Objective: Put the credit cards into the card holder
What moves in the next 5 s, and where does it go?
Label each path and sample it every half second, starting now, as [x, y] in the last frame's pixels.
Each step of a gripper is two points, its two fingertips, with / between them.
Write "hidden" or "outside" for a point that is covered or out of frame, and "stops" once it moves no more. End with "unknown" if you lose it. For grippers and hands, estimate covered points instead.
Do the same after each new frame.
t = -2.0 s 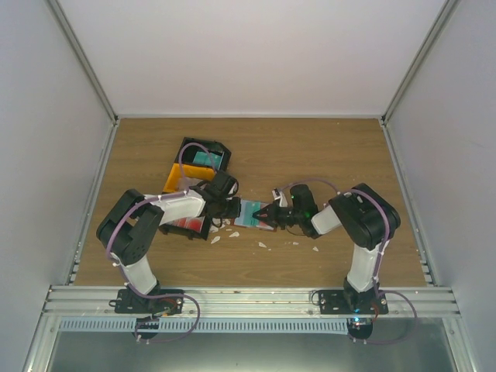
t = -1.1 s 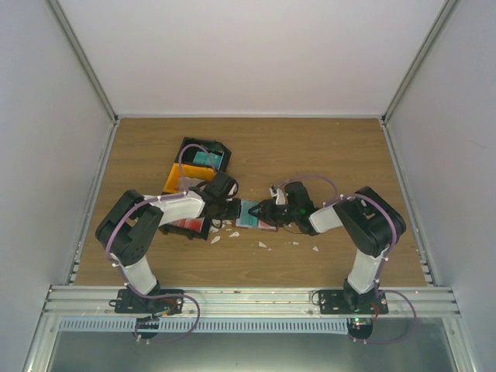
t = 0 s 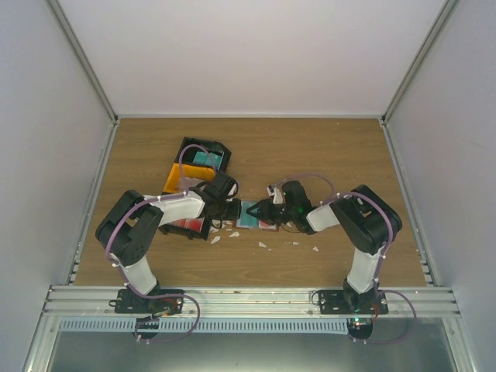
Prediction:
teal credit card: [248, 214] [248, 214] [249, 214] [251, 216] [253, 217] [253, 217] [253, 218] [255, 218] [257, 218] stops
robot's left gripper: [238, 214]/[240, 214] [238, 215]/[242, 215] [234, 210]/[244, 210] [234, 212]/[245, 210] [238, 215]/[249, 213] [241, 218]/[251, 215] [245, 219]/[251, 217] [246, 216]/[251, 214] [245, 218]/[250, 217] stops
robot's right gripper: [247, 211]/[252, 214] [247, 212]/[249, 213] [248, 213]/[248, 213] [250, 216]/[250, 216] [251, 215]/[252, 215] [251, 215]/[251, 215] [251, 217]/[251, 217] [251, 214]/[257, 218] [252, 213]/[259, 217] [253, 213]/[260, 216] [258, 211]/[258, 211]

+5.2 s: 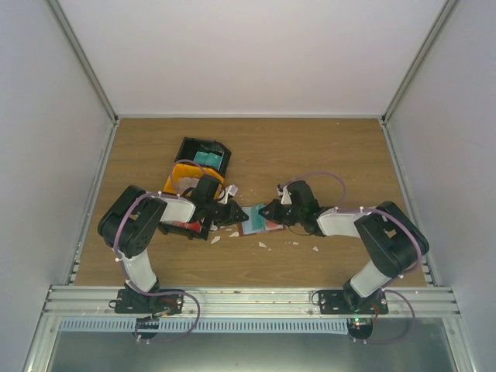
teal credit card: [259, 216] [274, 210] [290, 204] [285, 208] [274, 213] [269, 213] [265, 211] [261, 210] [255, 213] [253, 217] [255, 217]
robot's left gripper: [245, 219]/[248, 219] [250, 220]/[257, 218] [268, 217]/[276, 216] [267, 216]/[276, 216] [247, 214]/[254, 214] [241, 218]/[249, 218] [246, 214]/[257, 212] [256, 209]/[256, 209] [248, 214]/[248, 214] [250, 217]/[250, 217] [252, 216]/[252, 216]
robot's right gripper: [260, 212]/[260, 212] [274, 204]/[274, 204] [294, 199]/[294, 199] [288, 202]/[288, 202] [272, 210]/[272, 210] [278, 202]/[278, 202] [266, 202]/[266, 202] [262, 204]/[262, 204] [271, 208]/[283, 209] [273, 214]/[287, 213] [275, 213]/[284, 213]

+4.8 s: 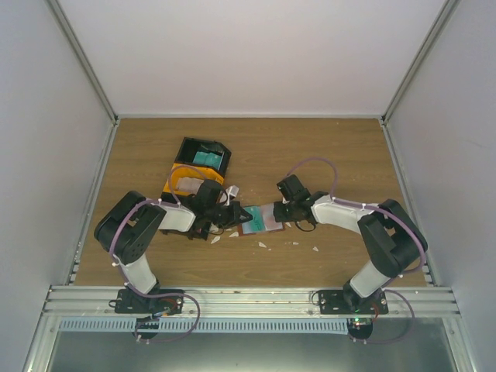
teal credit card: [255, 219] [254, 215] [256, 219] [258, 219] [260, 219] [263, 219] [266, 219] [268, 218] [270, 216] [267, 216] [262, 216]
robot's left gripper: [251, 218]/[251, 218] [252, 215]/[252, 214] [253, 218]/[253, 218] [252, 220]/[252, 219] [257, 219]/[257, 219] [259, 221]/[261, 220] [261, 219]/[263, 218] [266, 217]/[270, 215] [269, 215]/[277, 214] [261, 215]/[274, 215] [252, 216]/[270, 217]

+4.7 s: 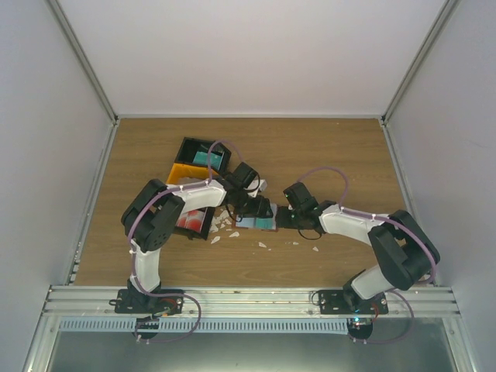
robot's left gripper: [258, 216]/[272, 216] [250, 217]/[266, 218] [254, 219]/[266, 220] [251, 217]/[266, 218] [252, 221]/[267, 222] [250, 220]/[267, 221] [247, 219]/[260, 220] [248, 222]/[260, 222] [257, 222]/[268, 223] [252, 211]/[266, 212] [247, 218]/[262, 217]

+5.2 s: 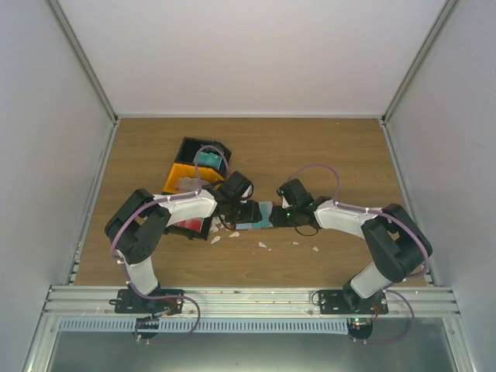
robot's right gripper: [270, 219]/[280, 219] [270, 217]/[277, 217] [268, 221]/[279, 220] [264, 231]/[278, 226] [267, 222]/[275, 219] [268, 227]/[279, 225] [266, 222]/[276, 220] [267, 222]/[279, 220] [272, 217]/[281, 216] [268, 219]/[272, 219] [274, 219]/[279, 219]

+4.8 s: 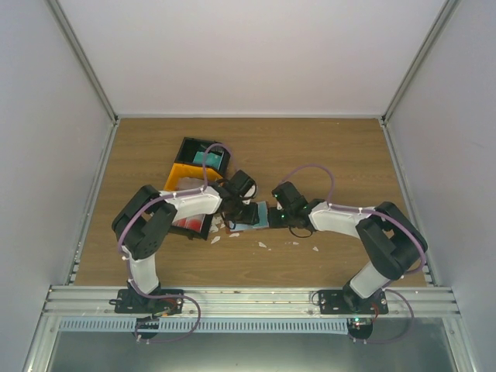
teal credit card: [208, 160] [208, 160] hidden hidden hidden [208, 160] [210, 160] [214, 158] [222, 146] [239, 165] [243, 167]
robot's left gripper: [250, 221]/[259, 222] [246, 214]/[261, 216] [228, 170]/[243, 171] [213, 160]/[228, 161] [218, 161]/[229, 162] [223, 162]/[229, 162] [224, 160]/[228, 160] [223, 156]/[224, 156] [219, 139]/[219, 139] [235, 162]/[235, 162] [238, 164]/[238, 164]
robot's right gripper: [269, 219]/[273, 219] [278, 211]/[285, 211] [278, 209]/[287, 210] [273, 212]/[282, 212] [271, 213]/[280, 213] [272, 214]/[280, 214] [272, 214]/[280, 214] [272, 214]/[280, 214] [265, 190]/[280, 190] [253, 176]/[262, 174] [246, 174]/[247, 173]

